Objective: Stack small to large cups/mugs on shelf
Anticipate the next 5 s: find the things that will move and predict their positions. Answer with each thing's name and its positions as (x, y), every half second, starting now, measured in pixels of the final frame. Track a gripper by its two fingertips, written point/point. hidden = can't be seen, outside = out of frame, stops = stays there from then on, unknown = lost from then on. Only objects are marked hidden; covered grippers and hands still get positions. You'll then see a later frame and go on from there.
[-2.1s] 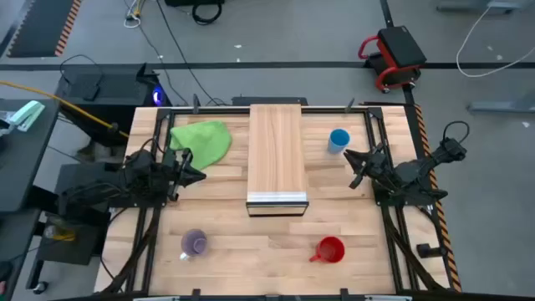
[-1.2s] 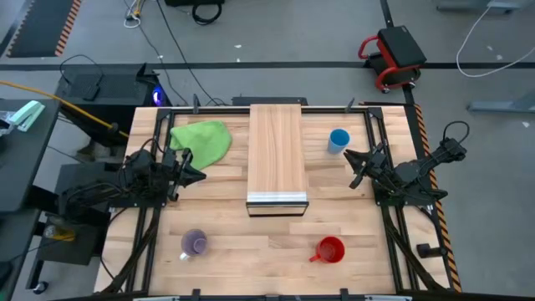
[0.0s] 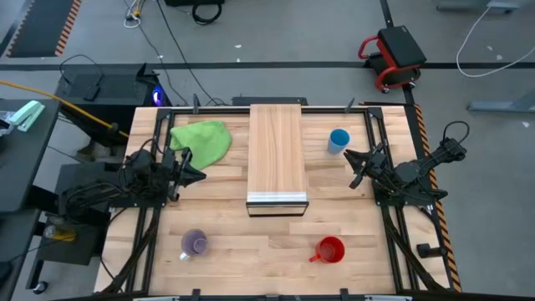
robot's left gripper: (206, 176)/(206, 177) (206, 172)/(206, 173) (192, 140)/(191, 140) (187, 132)/(187, 132) (139, 123)/(139, 123) (183, 125)/(183, 126) (200, 139)/(200, 139) (203, 152)/(203, 152) stops
robot's right gripper: (344, 152)/(346, 150) (344, 152)/(346, 150) (352, 142)/(353, 141) (366, 133)/(365, 132) (421, 124)/(416, 122) (367, 159)/(368, 158) (358, 222)/(360, 219) (341, 247)/(344, 245) (341, 241)/(345, 239) stops

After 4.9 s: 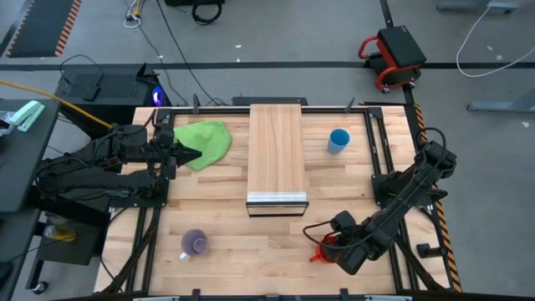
red mug: (329, 250) (329, 250) (329, 250) (323, 237) (316, 223) (308, 206) (292, 169) (280, 168) (279, 175) (284, 173) (283, 173)
robot's left gripper: (203, 154)/(203, 154) (203, 154)/(203, 154) (203, 154)/(203, 154) (203, 153)/(203, 154) (203, 154)/(203, 154) (203, 154)/(203, 154) (203, 153)/(203, 153) (203, 153)/(203, 153) (210, 156)/(210, 157) (223, 161)/(223, 162) (240, 183)/(240, 185)
robot's right gripper: (338, 243)/(344, 240) (338, 245)/(343, 242) (340, 247)/(342, 246) (339, 249)/(339, 249) (345, 229)/(345, 229) (323, 198)/(323, 198) (311, 157)/(311, 157) (295, 165)/(295, 165) (291, 176)/(291, 176) (299, 172)/(300, 172) (296, 168)/(296, 168)

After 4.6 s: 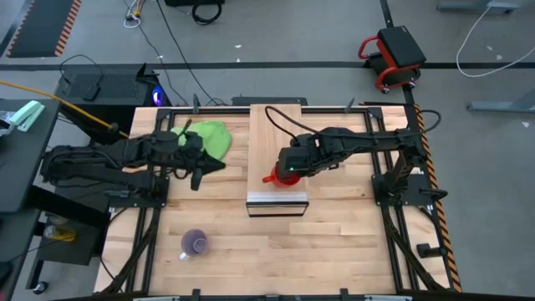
robot's left gripper: (226, 166)/(226, 167) (244, 185)/(244, 187) (254, 179)/(255, 182) (256, 177)/(257, 180) (256, 179)/(257, 183) (256, 182)/(256, 187) (256, 177)/(257, 182) stops
robot's right gripper: (299, 171)/(299, 171) (296, 168)/(296, 168) (294, 170)/(294, 169) (293, 170)/(293, 169) (292, 171)/(292, 171) (291, 170)/(291, 170) (288, 171)/(290, 171) (287, 178)/(292, 177) stops

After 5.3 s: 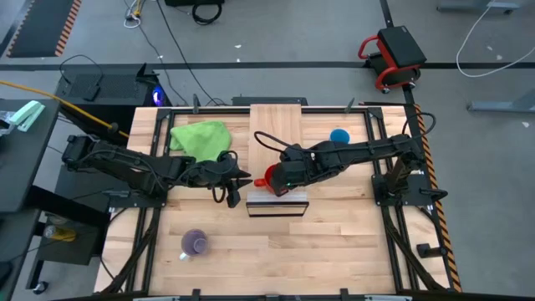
robot's left gripper: (252, 175)/(253, 180) (251, 176)/(253, 180) (251, 175)/(252, 179) (247, 162)/(250, 165) (241, 147)/(243, 148) (240, 148)/(243, 150) (239, 152)/(241, 154) stops
robot's right gripper: (287, 179)/(292, 176) (288, 176)/(293, 173) (304, 160)/(309, 157) (326, 128)/(331, 124) (344, 105)/(348, 101) (346, 112)/(350, 110) (348, 121)/(353, 119) (345, 136)/(349, 135) stops

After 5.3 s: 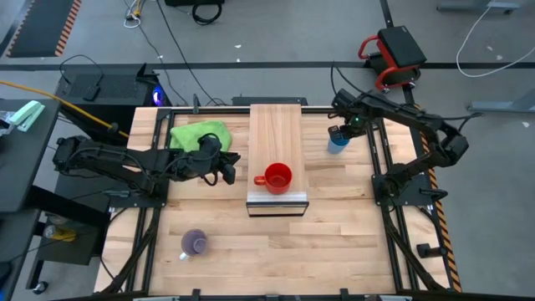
blue cup: (338, 141) (338, 141) (338, 141) (337, 141) (337, 142) (335, 133) (331, 117) (297, 128) (286, 134) (282, 138) (281, 141)
robot's right gripper: (345, 138)/(350, 137) (345, 140)/(350, 139) (345, 139)/(349, 138) (344, 138)/(347, 138) (345, 138)/(346, 138) (349, 130)/(349, 130) (343, 114)/(343, 114) (309, 122)/(309, 122) (294, 128)/(294, 128) (291, 131)/(291, 131) (289, 136)/(289, 136)

